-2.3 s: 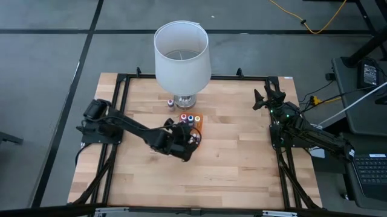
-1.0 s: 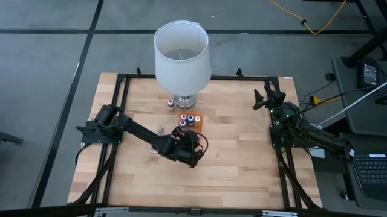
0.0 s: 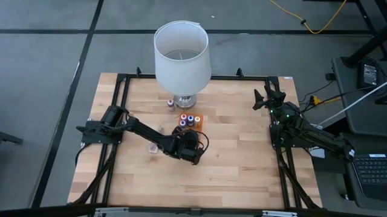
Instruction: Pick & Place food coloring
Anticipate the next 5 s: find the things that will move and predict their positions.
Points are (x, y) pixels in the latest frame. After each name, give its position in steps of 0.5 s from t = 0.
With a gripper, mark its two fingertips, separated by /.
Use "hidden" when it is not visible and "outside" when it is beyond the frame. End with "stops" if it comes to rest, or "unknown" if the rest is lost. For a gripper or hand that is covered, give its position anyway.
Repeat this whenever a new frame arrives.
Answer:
robot's left gripper: (195, 136)/(197, 138) (194, 136)/(197, 139) (195, 137)/(199, 141) (174, 139)/(177, 146) (157, 123)/(161, 127) (162, 104)/(167, 109) (163, 103)/(167, 108) (164, 102)/(168, 107) (165, 102)/(170, 108) (169, 101)/(173, 106) (168, 100)/(173, 105)

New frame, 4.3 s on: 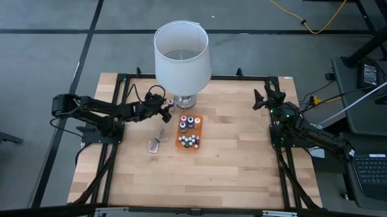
purple food coloring bottle: (171, 105) (171, 105) (171, 105) (171, 105) (171, 106) (169, 106) (168, 108) (174, 120) (180, 131) (185, 136) (188, 131)
robot's left gripper: (167, 100)/(172, 105) (169, 100)/(173, 106) (169, 101)/(173, 106) (170, 100)/(174, 105) (171, 102)/(174, 105) (171, 101)/(173, 104) (166, 103)/(168, 106) (165, 113)/(167, 117) (173, 130)/(175, 134) (190, 131)/(193, 134) (191, 121)/(194, 124)

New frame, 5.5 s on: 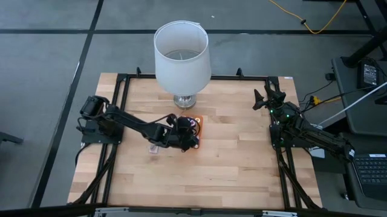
robot's left gripper: (191, 122)/(195, 125) (192, 123)/(196, 126) (192, 124)/(196, 127) (191, 125)/(196, 129) (193, 124)/(199, 129) (189, 126)/(196, 136) (173, 127)/(177, 140) (156, 121)/(157, 135) (149, 119)/(146, 134) (152, 125)/(149, 139) (151, 112)/(152, 124)

